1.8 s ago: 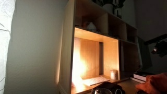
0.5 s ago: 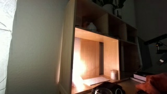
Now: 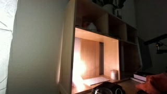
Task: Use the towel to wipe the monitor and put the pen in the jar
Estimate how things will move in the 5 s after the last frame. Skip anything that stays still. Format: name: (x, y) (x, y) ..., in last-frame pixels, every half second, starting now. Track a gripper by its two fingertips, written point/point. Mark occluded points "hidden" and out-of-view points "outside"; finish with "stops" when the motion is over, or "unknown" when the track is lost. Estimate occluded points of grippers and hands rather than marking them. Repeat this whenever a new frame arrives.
gripper: outside outside outside outside outside outside outside outside outside outside (163, 76)/outside

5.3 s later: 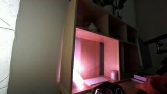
gripper: (160, 74)/outside (157, 71)/(164, 83) (157, 71)/(163, 82) (161, 79)/outside outside outside outside outside outside stops

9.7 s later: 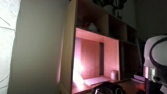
black pen: hidden hidden hidden (148, 91) (148, 91) (147, 91) (144, 91) (136, 85) (127, 78) (118, 73) (111, 69)
gripper: outside outside outside outside (150, 92)/(148, 92) (150, 93)/(148, 92) (148, 93)/(146, 93) (136, 84)/(134, 84) (125, 75)/(123, 75) (117, 71)/(115, 71) (110, 68)/(108, 68)

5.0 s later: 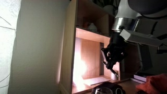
black pen: (111, 69) (109, 69) (109, 70) (108, 72) (103, 71) (100, 70) (99, 74) hidden hidden hidden hidden
gripper: (110, 68)/(108, 68) (108, 67)/(106, 67) (108, 68)/(106, 68) (107, 71)/(105, 71) (102, 70)/(100, 70) (99, 69)/(98, 69) (101, 71)/(97, 71) (105, 70)/(94, 71) (105, 68)/(92, 69) (104, 65)/(94, 67) (105, 62)/(98, 67)

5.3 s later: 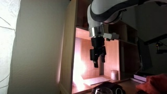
clear glass jar: (104, 93) (104, 93) (104, 93) (104, 93) (104, 93) (104, 93) (103, 93) (103, 93) (104, 92) (106, 91) (108, 91)
gripper: (103, 63)/(96, 67) (101, 65)/(96, 70) (104, 73)/(100, 79) (106, 79)/(103, 88) (107, 81)/(103, 90) (108, 85)/outside (108, 90)/outside (107, 92)/(107, 92) (109, 90)/(108, 90) (111, 89)/(111, 90) (113, 88)/(113, 89)

